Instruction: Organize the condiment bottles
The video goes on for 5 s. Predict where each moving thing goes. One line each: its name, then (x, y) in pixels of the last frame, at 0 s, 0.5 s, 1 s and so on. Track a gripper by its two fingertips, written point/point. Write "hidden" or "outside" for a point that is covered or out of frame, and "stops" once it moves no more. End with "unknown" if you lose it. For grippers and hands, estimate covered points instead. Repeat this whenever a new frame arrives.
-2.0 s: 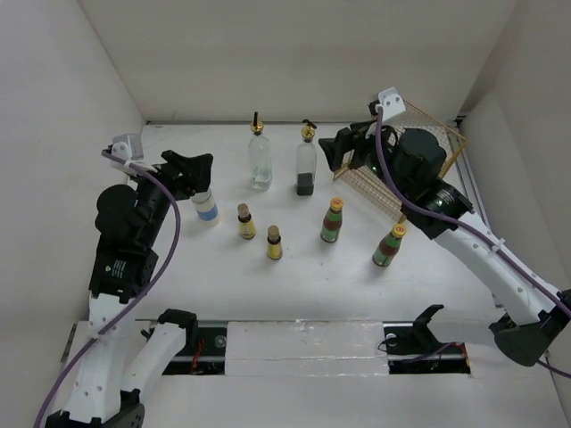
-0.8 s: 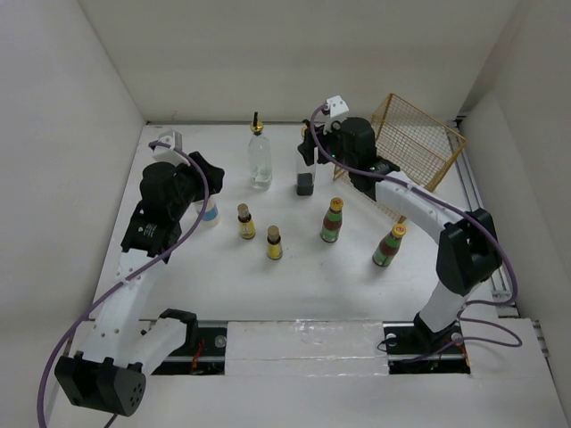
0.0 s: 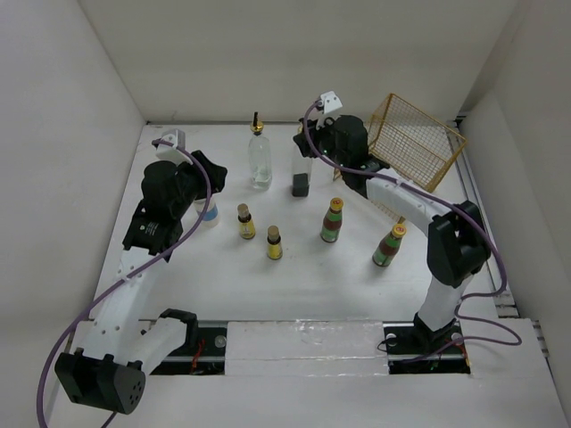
glass pourer bottle with dark liquid: (302, 161) (317, 100) (393, 51) (407, 64) (407, 83) (402, 105) (398, 119) (397, 124) stops
robot's left gripper: (212, 171)/(224, 168) (213, 170)/(225, 168) (213, 171)/(225, 168) (214, 171)/(226, 168) (214, 171)/(226, 168) (216, 171)/(227, 169) (217, 171)/(228, 169) (218, 171)/(229, 169) (205, 170)/(220, 167) (199, 168)/(215, 164) (199, 168)/(216, 164)
robot's right gripper: (294, 137)/(303, 133) (321, 69)/(333, 66) (407, 5)/(421, 6) (418, 20)/(432, 22) (414, 42)/(427, 44) (405, 70)/(417, 72) (401, 88)/(412, 90) (394, 84)/(421, 92) (352, 71)/(372, 63) (263, 152)/(276, 135) (249, 140)/(259, 124)

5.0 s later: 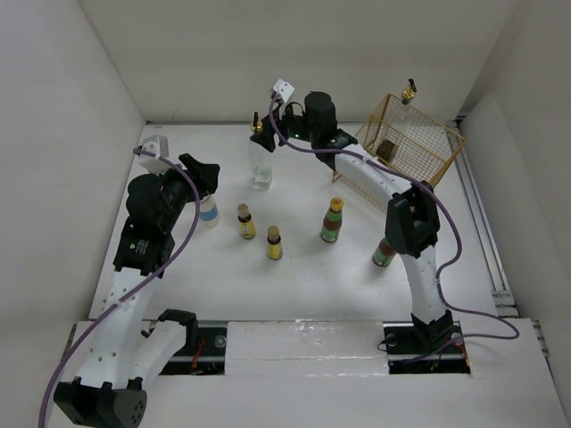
clear glass pourer bottle: (259, 157) (258, 157) (297, 107) (423, 75) (458, 87) (451, 97) (439, 111) (428, 132) (425, 139) stops
robot's left gripper: (199, 168)/(216, 164) (200, 169)/(217, 165) (203, 168)/(219, 165) (205, 169)/(222, 166) (207, 169)/(223, 166) (208, 169)/(224, 166) (209, 170)/(225, 167) (210, 170)/(226, 167) (209, 171)/(230, 167) (206, 156)/(235, 147) (204, 136)/(230, 126)
robot's right gripper: (249, 139)/(260, 123) (245, 135)/(251, 128) (285, 83)/(293, 78) (447, 11)/(462, 9) (469, 37)/(482, 37) (454, 54)/(465, 54) (443, 67)/(455, 66) (428, 99)/(439, 98) (422, 109)/(437, 108) (419, 89)/(448, 88) (325, 169)/(352, 160)

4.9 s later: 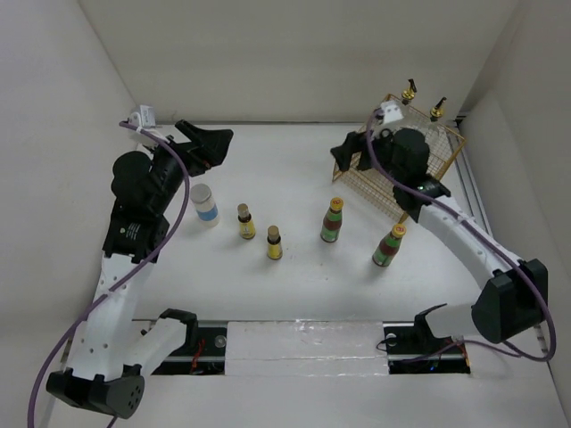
green-label sauce bottle with yellow cap: (332, 221) (332, 221) (332, 221) (332, 221) (350, 170) (383, 132) (378, 141) (372, 151) stops
robot's left gripper: (204, 139)/(230, 129) (205, 136)/(230, 127) (206, 160)/(231, 150) (205, 170)/(232, 160) (209, 171)/(237, 165) (210, 174)/(239, 167) (206, 174)/(237, 165) (211, 172)/(241, 165) (213, 172)/(243, 166) (212, 169)/(242, 165) (211, 167)/(240, 165)
robot's right gripper: (333, 148)/(360, 140) (328, 186)/(355, 177) (322, 199)/(347, 189) (327, 205)/(338, 201) (343, 150)/(355, 147) (387, 98)/(399, 97) (385, 100)/(396, 99) (370, 127)/(381, 126) (361, 121)/(387, 119) (382, 178)/(413, 180) (387, 219)/(415, 223)

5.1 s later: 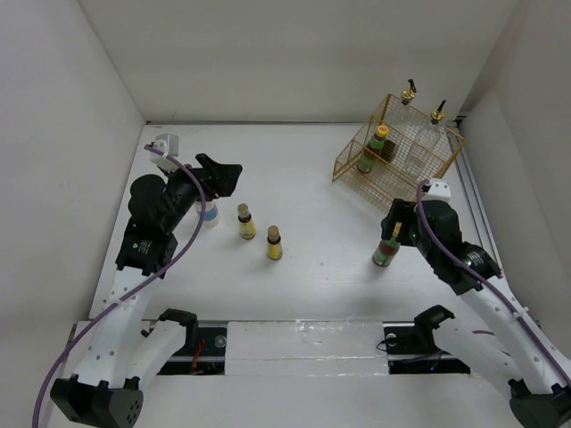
green-label sauce bottle with yellow cap: (388, 246) (387, 245) (384, 194) (412, 161) (422, 151) (413, 165) (409, 166) (405, 168) stops
robot's left gripper: (211, 167)/(240, 165) (213, 168)/(241, 166) (214, 169)/(242, 166) (217, 169)/(245, 167) (219, 171)/(247, 167) (219, 171)/(247, 167) (220, 171)/(247, 168) (220, 171)/(247, 168) (187, 167)/(217, 160) (167, 168)/(196, 157) (167, 168)/(197, 157)
robot's right gripper: (384, 221)/(411, 224) (389, 227)/(401, 228) (390, 171)/(403, 172) (425, 124)/(438, 127) (434, 117)/(446, 120) (419, 137)/(430, 139) (407, 145)/(418, 148) (401, 131)/(426, 135) (277, 157)/(295, 141) (203, 204)/(213, 179) (199, 212)/(210, 188)

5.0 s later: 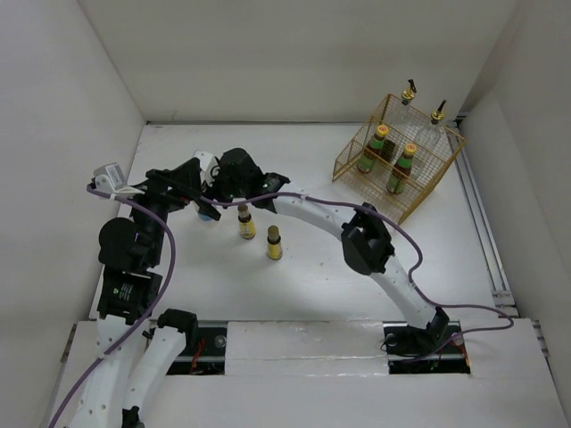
white shaker jar with blue label: (205, 206) (202, 205) (250, 177) (332, 131) (355, 137) (359, 151) (358, 159) stops
small yellow-label bottle: (245, 222) (245, 222) (245, 222) (245, 222) (245, 222) (245, 222) (245, 222) (245, 222) (245, 222) (245, 222) (259, 207)
robot's left gripper: (167, 168)/(197, 157) (171, 169)/(200, 159) (173, 169)/(202, 158) (185, 169)/(214, 161) (192, 169)/(220, 161) (196, 169)/(224, 160) (197, 169)/(225, 160) (196, 169)/(224, 160) (192, 168)/(220, 160) stops
robot's right gripper: (199, 212)/(210, 188) (194, 206)/(202, 191) (202, 181)/(213, 165) (325, 119)/(343, 111) (354, 128)/(373, 124) (356, 145)/(375, 141) (351, 152)/(369, 149) (343, 141)/(370, 136) (268, 187)/(284, 172) (237, 212)/(249, 197) (235, 214)/(241, 206)

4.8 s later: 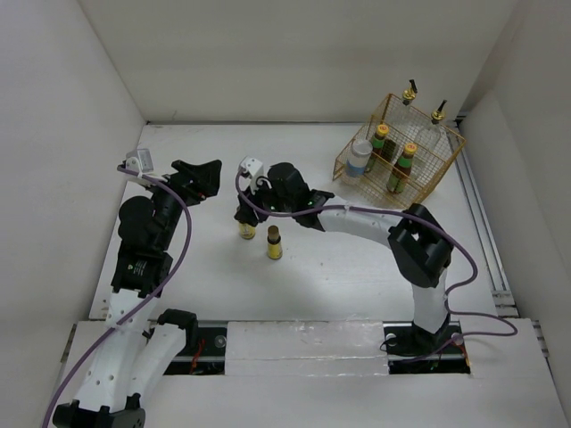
small yellow-label bottle: (245, 222) (282, 180) (347, 161) (382, 164) (380, 173) (377, 177) stops
small yellow-label bottle: (274, 243) (274, 243) (274, 243) (274, 243) (274, 243) (274, 243) (274, 243) (274, 243) (300, 212) (361, 186) (398, 182)
robot's left gripper: (190, 168)/(218, 160) (189, 168)/(218, 160) (190, 168)/(218, 160) (193, 170)/(221, 162) (198, 170)/(225, 162) (199, 170)/(226, 162) (199, 170)/(226, 162) (199, 170)/(226, 162) (199, 170)/(226, 163) (219, 174)/(245, 167) (218, 178)/(247, 171)
robot's right gripper: (235, 217)/(242, 207) (249, 192)/(255, 185) (368, 129)/(379, 127) (393, 139)/(403, 140) (376, 157)/(385, 157) (366, 156)/(390, 156) (309, 185)/(331, 169) (268, 249)/(282, 227) (273, 228)/(279, 221) (390, 159)/(402, 159) (404, 167)/(415, 168)

